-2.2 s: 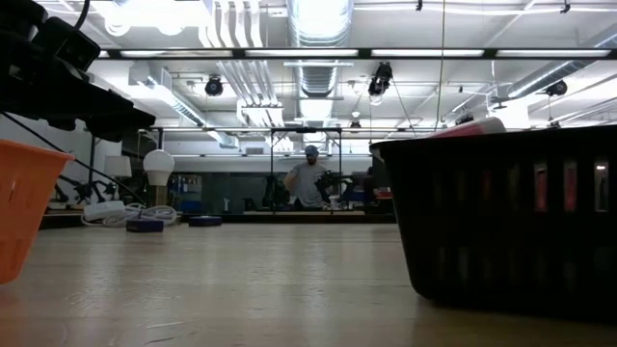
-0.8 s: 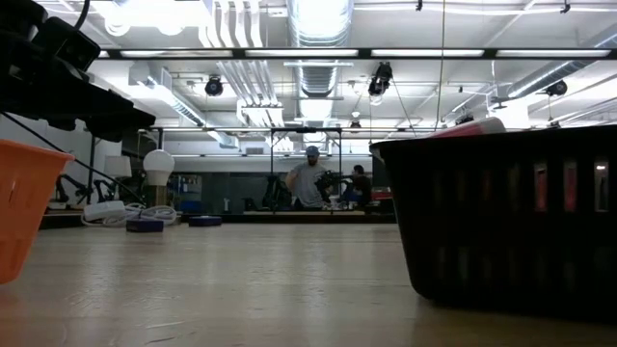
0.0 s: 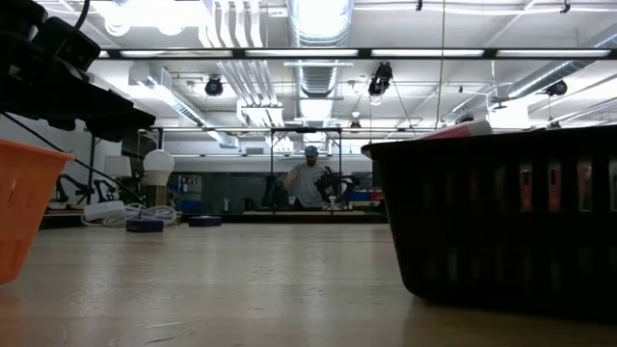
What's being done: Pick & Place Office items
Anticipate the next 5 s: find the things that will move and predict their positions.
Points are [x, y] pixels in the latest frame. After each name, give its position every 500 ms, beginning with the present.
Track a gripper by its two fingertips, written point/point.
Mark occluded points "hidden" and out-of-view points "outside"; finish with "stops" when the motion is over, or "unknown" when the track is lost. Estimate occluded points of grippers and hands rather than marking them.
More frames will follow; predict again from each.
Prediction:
pink and white package: [446, 144] [446, 144] [446, 144] [443, 144] [439, 144] [438, 144] [438, 144] [435, 144] [432, 144] stops
red and white package: hidden hidden hidden hidden hidden hidden [574, 13] [566, 63] [556, 125] [550, 162] [551, 162]
robot's right gripper: outside outside outside outside outside outside [581, 8]/[574, 27] [521, 70]/[528, 78] [532, 140]/[538, 135] [549, 179]/[554, 169] [545, 188]/[551, 176]

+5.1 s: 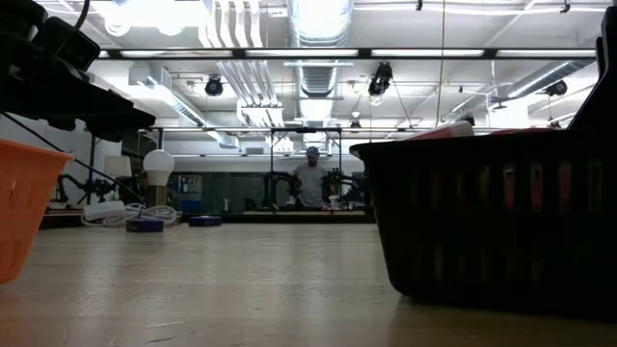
robot's right gripper: [545, 188]/[551, 176] [545, 188]/[550, 177] [538, 191]/[548, 175] [538, 192]/[547, 174] [502, 110]/[516, 109] outside outside outside outside outside outside

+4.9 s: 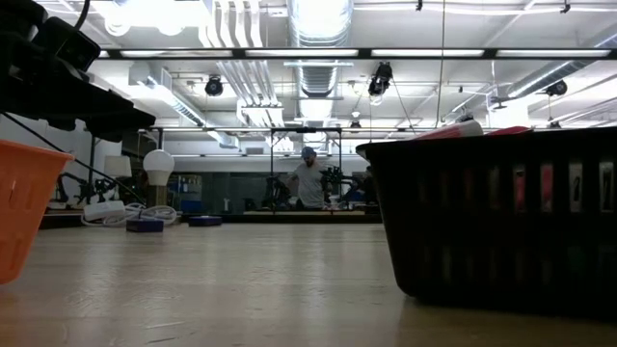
green and white package: hidden hidden hidden hidden hidden hidden hidden [530, 31] [504, 78] [483, 120] [479, 133]
robot's right gripper: outside outside outside outside outside outside [566, 3]/[570, 27] [503, 35]/[501, 55] [477, 83]/[473, 104] [475, 147]/[470, 162] [471, 158]/[466, 171]

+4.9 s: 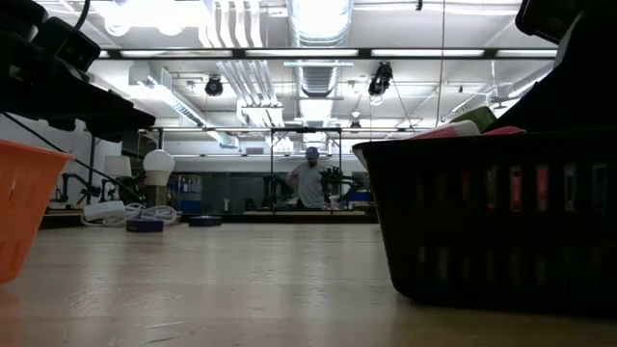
robot's right gripper: [471, 158]/[466, 170] [471, 158]/[466, 172] [469, 154]/[467, 174] [472, 154]/[468, 178] [457, 137]/[458, 163] [445, 16]/[447, 64] [469, 2]/[474, 46] [532, 47]/[552, 90] outside outside outside

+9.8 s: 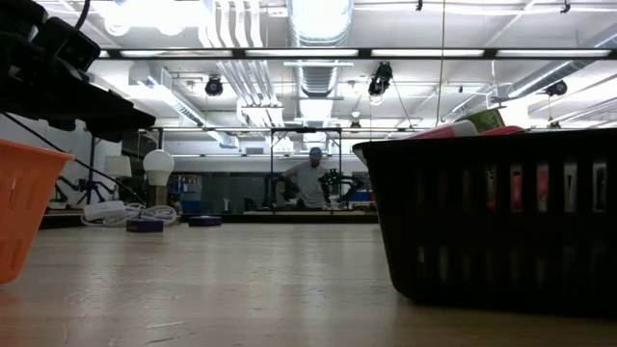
pink and white package: [434, 144] [434, 144] [434, 144] [434, 144] [434, 144] [443, 135] [443, 136] [444, 136] [441, 138] [432, 142] [422, 147]
red and white package: [541, 163] [541, 163] [541, 163] [541, 163] [541, 163] [546, 159] [546, 160] [547, 161] [544, 162] [536, 163] [528, 165]
green and white package: hidden [569, 32] [515, 32] [498, 52] [583, 63] [596, 141] stops
robot's right gripper: outside [565, 43]/[589, 53] outside/[484, 24] [471, 33]/[476, 77] [548, 37]/[540, 96] [558, 128]/[557, 174] [555, 132]/[554, 176] [554, 133]/[553, 176] [553, 124]/[553, 184] [553, 116]/[552, 186] outside/[586, 46]

